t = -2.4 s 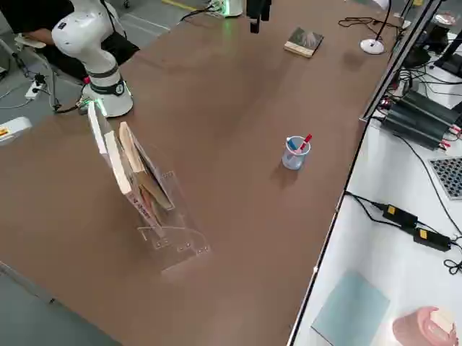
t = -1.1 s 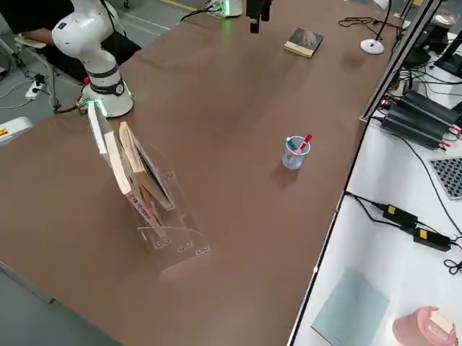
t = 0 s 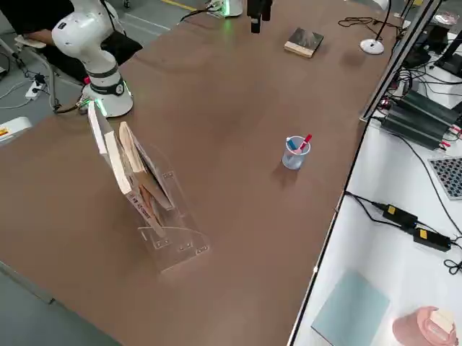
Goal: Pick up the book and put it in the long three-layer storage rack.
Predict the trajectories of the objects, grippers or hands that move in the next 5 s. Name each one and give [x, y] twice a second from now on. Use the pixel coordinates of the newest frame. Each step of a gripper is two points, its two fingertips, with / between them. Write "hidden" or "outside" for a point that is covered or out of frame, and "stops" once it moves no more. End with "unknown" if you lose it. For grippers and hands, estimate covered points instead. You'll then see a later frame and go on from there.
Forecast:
robot's left gripper: outside [325, 3]/[328, 7] [320, 13]/[322, 19] [317, 18]/[319, 24] [316, 21]/[317, 28] [317, 22]/[317, 30] [316, 25]/[316, 33] [316, 26]/[316, 35] [316, 27]/[316, 36] stops

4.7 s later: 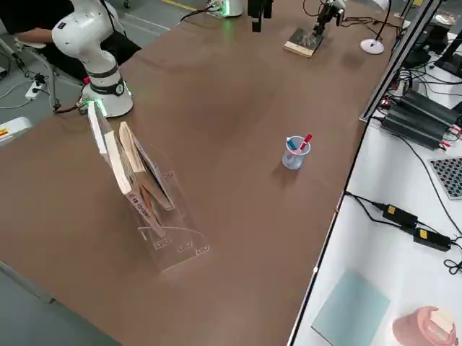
dark-covered paperback book: [304, 43] [304, 43] [304, 43] [304, 43] [304, 43] [304, 43] [304, 43] [303, 43] [302, 43] [302, 39] [304, 33]
robot's left gripper: [315, 29]/[314, 38] [315, 30]/[314, 38] [314, 30]/[314, 39] [314, 30]/[314, 39] [314, 32]/[314, 39] [314, 33]/[314, 39] [314, 34]/[314, 38] [313, 36]/[313, 37] [312, 35]/[312, 36] [311, 32]/[311, 33] [318, 23]/[318, 23]

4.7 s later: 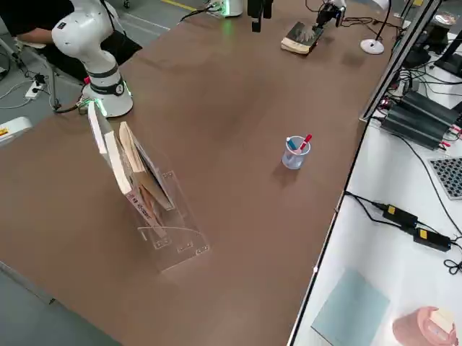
dark-covered paperback book: [302, 38] [306, 30] [309, 21] [313, 14] [315, 12] [313, 14] [304, 22] [298, 26] [293, 29] [288, 35] [282, 44]
robot's left gripper: [314, 29]/[313, 29] [321, 19]/[321, 19] [325, 12]/[325, 13] [327, 10]/[327, 10] [328, 8]/[328, 8] [329, 4]/[329, 4] [320, 12]/[320, 12] [313, 14]/[312, 14] [304, 20]/[304, 20] [299, 28]/[299, 28] [293, 34]/[293, 34]
robot's right gripper: [256, 31]/[267, 18] [256, 31]/[266, 18] [256, 31]/[266, 18] [254, 32]/[264, 19] [252, 34]/[262, 20] [254, 38]/[263, 25] [259, 50]/[268, 35] [261, 56]/[271, 38] [261, 61]/[273, 39] [260, 64]/[273, 40] [257, 73]/[270, 49]

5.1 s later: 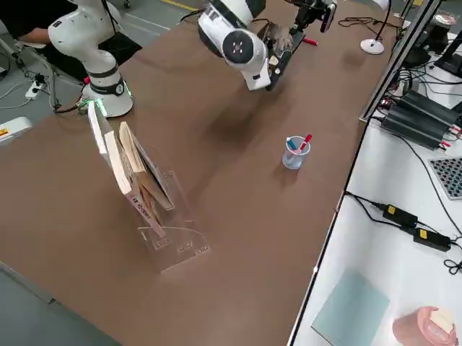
dark-covered paperback book: [281, 45] [283, 45] [285, 44] [287, 44] [287, 46] [286, 49] [286, 50] [287, 52] [285, 62] [279, 72] [268, 85]
robot's left gripper: [292, 35]/[292, 35] [294, 36]/[294, 36] [302, 33]/[302, 34] [300, 34]/[300, 34] [301, 35]/[301, 35] [297, 39]/[297, 39] [298, 40]/[298, 40] [299, 38]/[298, 40] [301, 33]/[297, 43] [304, 30]/[299, 43] [305, 25]/[300, 42]
robot's right gripper: [257, 74]/[270, 51] [257, 81]/[270, 59] [261, 78]/[273, 57] [264, 72]/[276, 52] [264, 67]/[275, 48] [264, 62]/[276, 42] [266, 58]/[275, 44] [270, 52]/[273, 48] [269, 57]/[272, 54] [267, 65]/[270, 62] [260, 70]/[264, 66]

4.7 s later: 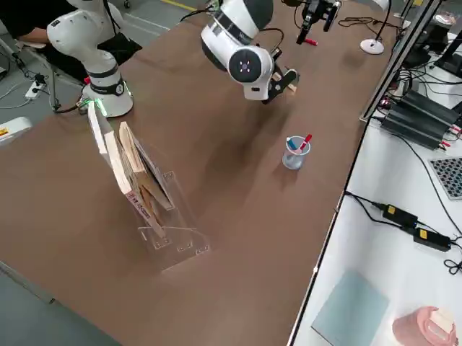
dark-covered paperback book: [276, 76] [262, 90] [247, 104] [230, 119] [211, 135] [204, 145] [196, 155] [192, 162] [186, 168] [180, 173] [179, 179]
robot's left gripper: [306, 27]/[300, 42] [301, 26]/[299, 41] [300, 23]/[302, 36] [306, 17]/[309, 26] [314, 12]/[319, 18] [325, 3]/[331, 5] outside outside outside outside outside
robot's right gripper: [266, 67]/[269, 64] [255, 73]/[259, 70] [239, 89]/[244, 87] [221, 105]/[226, 104] [203, 119]/[208, 119] [193, 134]/[198, 133] [189, 139]/[194, 139] [185, 144]/[190, 144] [179, 152]/[185, 152] [173, 157]/[178, 157] [175, 164]/[181, 164]

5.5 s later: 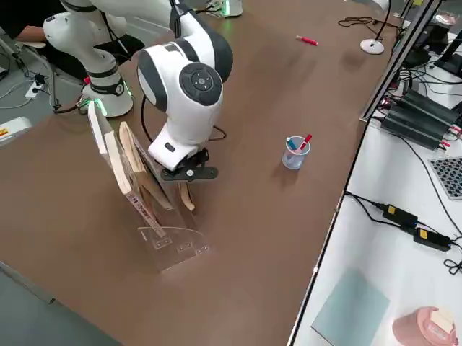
dark-covered paperback book: [180, 184] [179, 188] [178, 192] [180, 196] [182, 199] [185, 201] [188, 204] [189, 205] [188, 206] stops
robot's right gripper: [177, 168]/[182, 168] [178, 172]/[183, 172] [171, 177]/[177, 177] [174, 181]/[180, 180] [176, 184]/[181, 184] [180, 189]/[185, 188] [183, 191]/[188, 190] [184, 192]/[189, 191] [184, 193]/[190, 192] [182, 196]/[192, 194] [172, 197]/[196, 194]

